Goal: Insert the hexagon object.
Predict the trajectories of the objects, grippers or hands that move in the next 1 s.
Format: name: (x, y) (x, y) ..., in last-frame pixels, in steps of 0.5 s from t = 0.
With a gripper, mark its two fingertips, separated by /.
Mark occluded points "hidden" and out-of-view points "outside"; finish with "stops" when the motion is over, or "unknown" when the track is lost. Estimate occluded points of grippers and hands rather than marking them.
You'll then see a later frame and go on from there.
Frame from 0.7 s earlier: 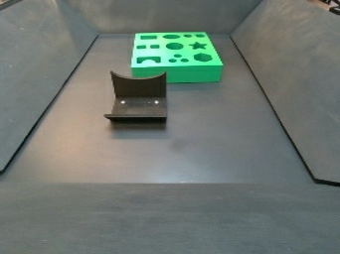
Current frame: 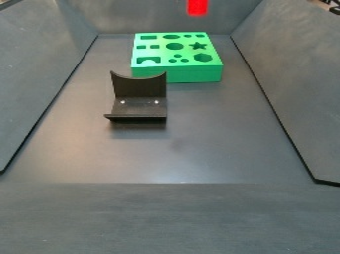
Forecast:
red hexagonal peg: (198, 2) (208, 20) (207, 32)
robot gripper: outside (198, 15)/(221, 16) (197, 27)/(220, 28)

